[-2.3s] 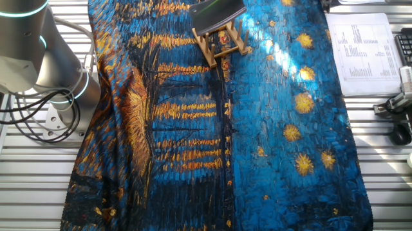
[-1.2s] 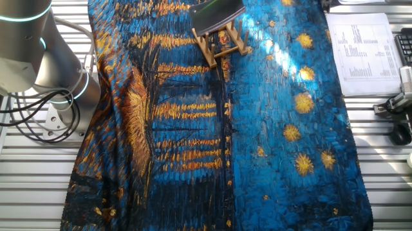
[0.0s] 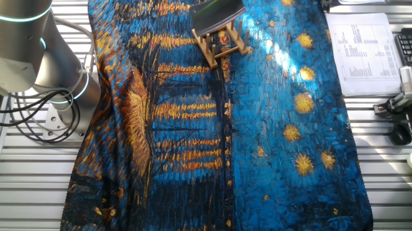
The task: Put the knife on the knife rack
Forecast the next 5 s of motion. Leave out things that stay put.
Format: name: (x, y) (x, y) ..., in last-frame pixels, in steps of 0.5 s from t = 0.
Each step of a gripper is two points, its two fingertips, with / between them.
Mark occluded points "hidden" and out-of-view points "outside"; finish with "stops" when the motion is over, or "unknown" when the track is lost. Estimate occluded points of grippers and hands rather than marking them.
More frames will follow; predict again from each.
gripper: outside outside outside outside outside outside outside outside stops

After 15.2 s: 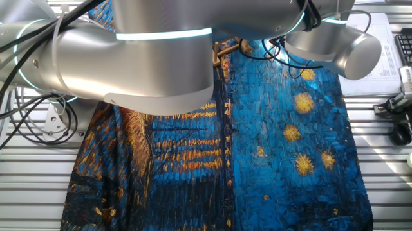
gripper: (247, 5)/(249, 14) outside/(256, 20) outside/(266, 16) outside/(267, 12) outside/(262, 6) (261, 2)/(261, 2) (262, 22)/(262, 22) (258, 38)/(258, 38) (257, 39)/(257, 39) (259, 49)/(259, 49) (258, 69)/(258, 69)

